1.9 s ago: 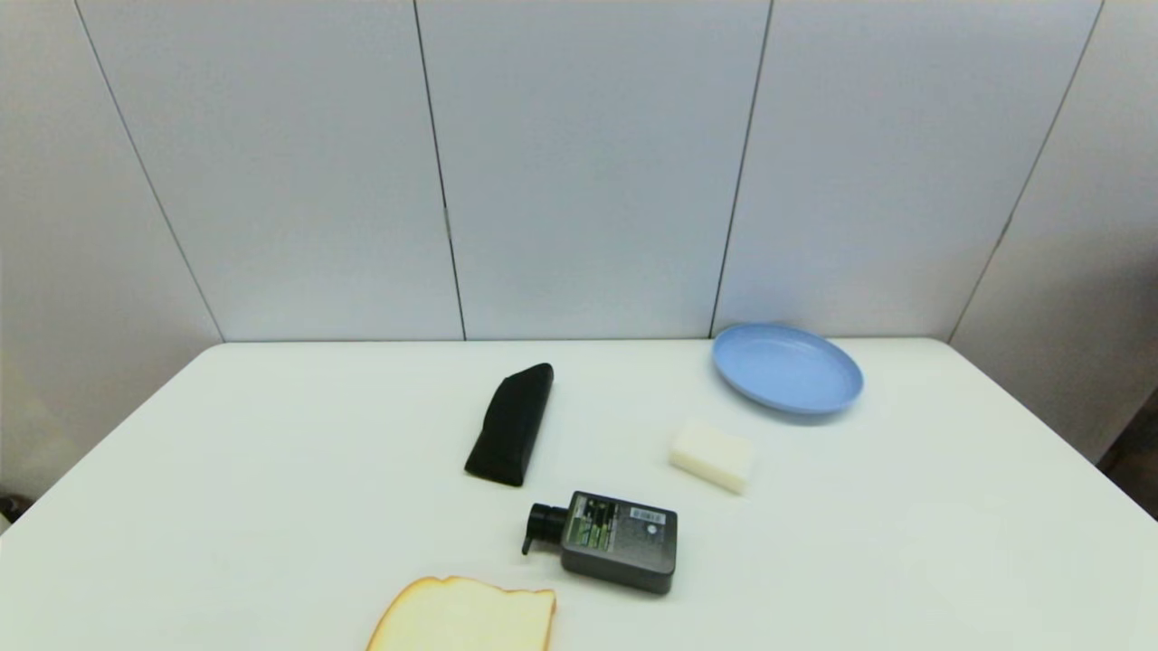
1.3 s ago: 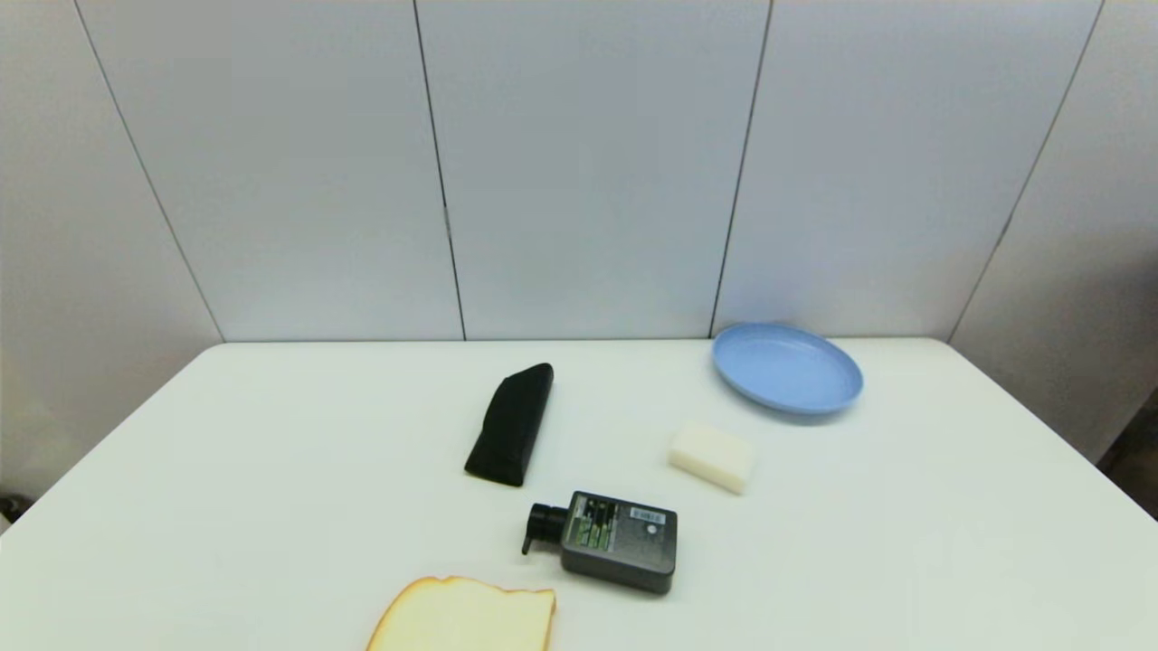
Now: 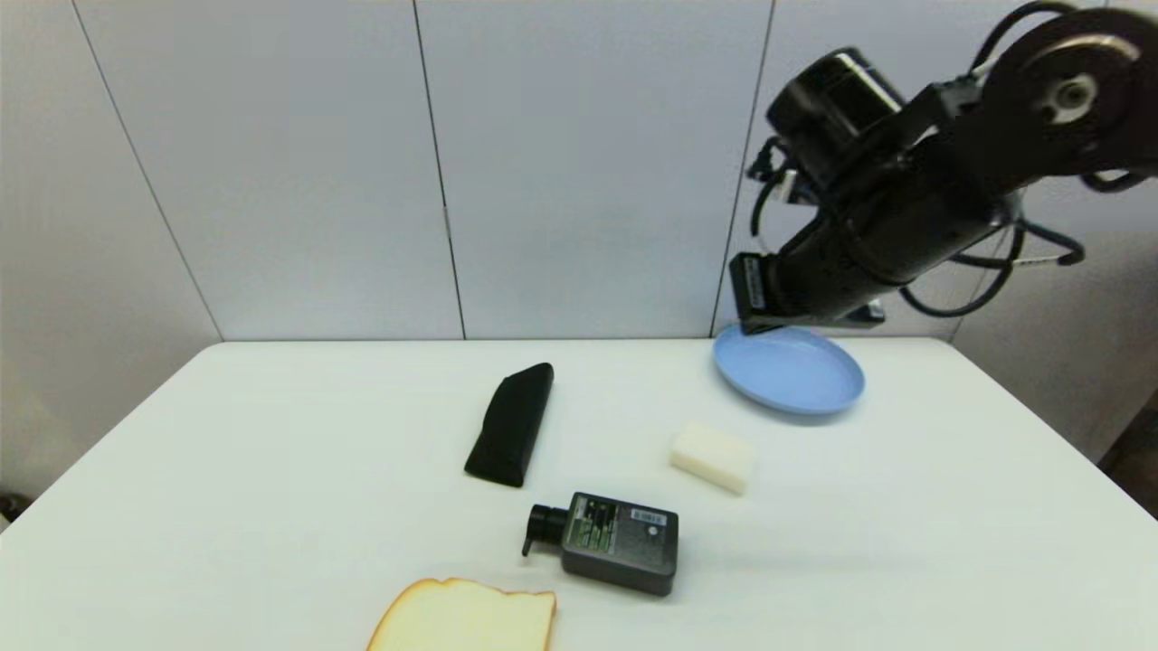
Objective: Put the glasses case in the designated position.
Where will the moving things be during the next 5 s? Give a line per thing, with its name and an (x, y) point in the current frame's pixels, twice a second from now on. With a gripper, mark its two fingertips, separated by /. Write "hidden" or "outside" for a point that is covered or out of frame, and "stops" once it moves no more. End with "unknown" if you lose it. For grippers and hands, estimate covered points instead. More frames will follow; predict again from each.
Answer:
robot's right gripper: (767, 312)/(770, 312) (645, 393)/(648, 394) (640, 395)/(643, 395) (640, 386)/(643, 386) (622, 377)/(647, 378) (556, 381)/(623, 379) (485, 401)/(565, 399) (505, 421)/(592, 431) (497, 393)/(582, 415) (484, 378)/(567, 393) (476, 395)/(558, 398)

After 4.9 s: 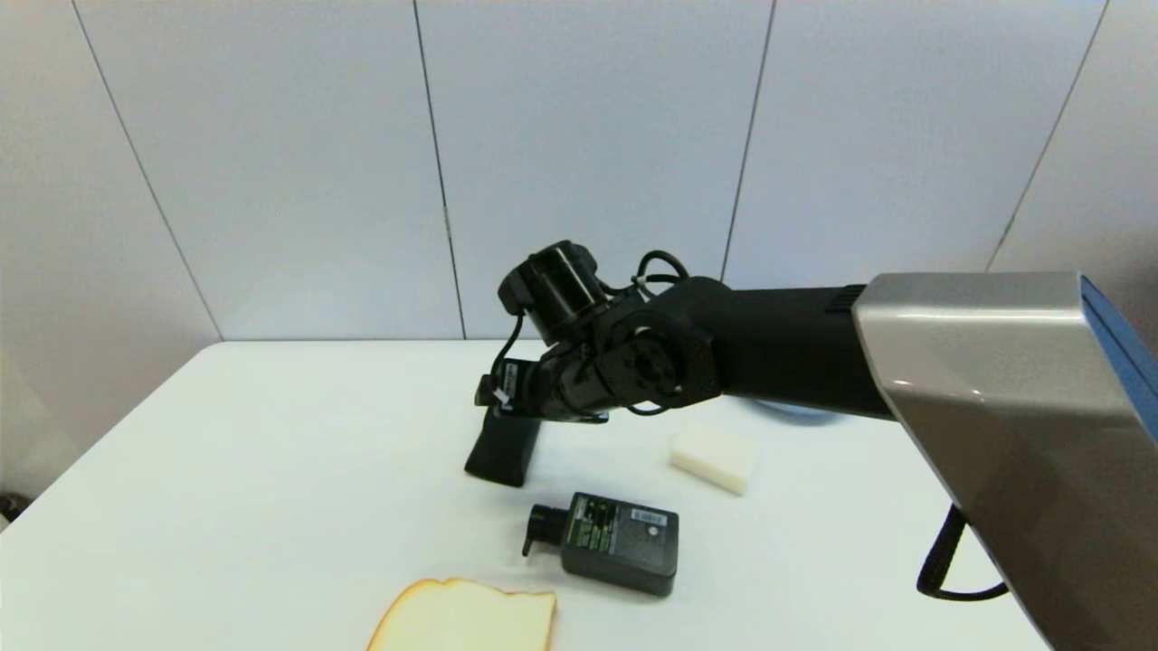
robot's right gripper: (479, 397)/(561, 402) (470, 401)/(551, 394) (467, 427)/(547, 414) (496, 386)/(572, 381) (490, 407)/(566, 400) (480, 415)/(555, 406) (475, 416)/(549, 407) (470, 414)/(544, 407) (468, 414)/(541, 406) (470, 423)/(541, 411) (487, 423)/(528, 416)

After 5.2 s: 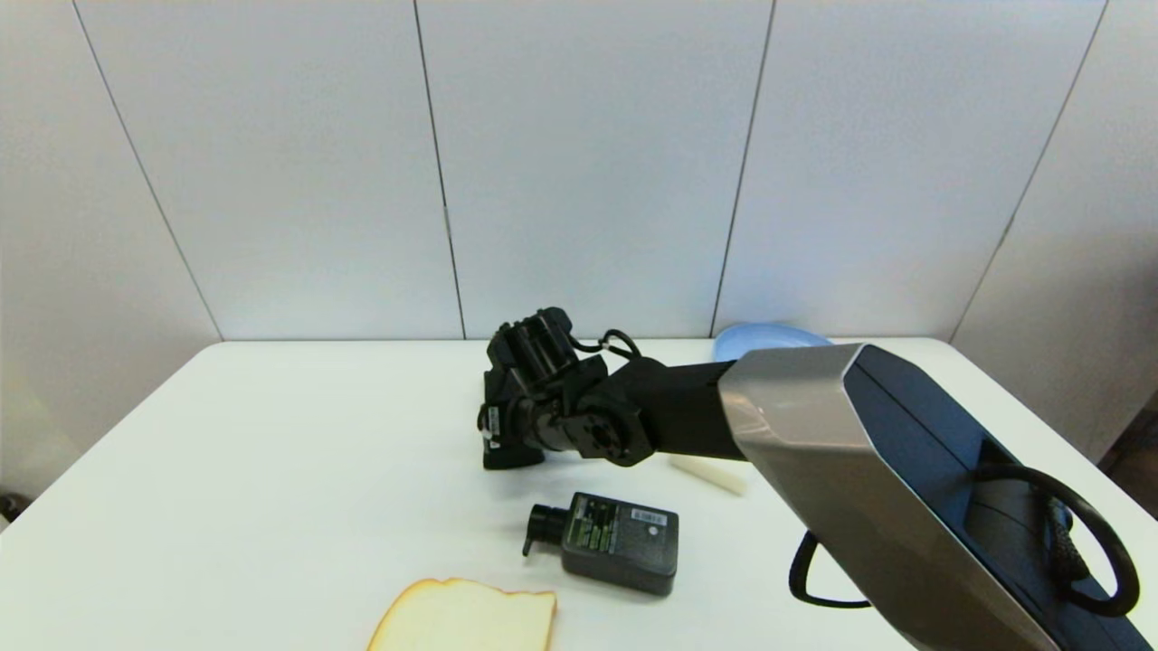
black glasses case: (512, 416) (523, 408) (572, 340) (792, 314) (886, 339) (918, 388) (919, 472) (934, 492) (932, 493) (925, 495) (923, 498)
robot's right gripper: (491, 422)/(523, 417) (500, 413)/(522, 410) (552, 349)/(571, 347) (760, 286)/(779, 282) (943, 404)/(964, 396) (943, 433)/(964, 426) (912, 445)/(954, 431) (903, 432)/(974, 407) (991, 387)/(1090, 347) outside outside

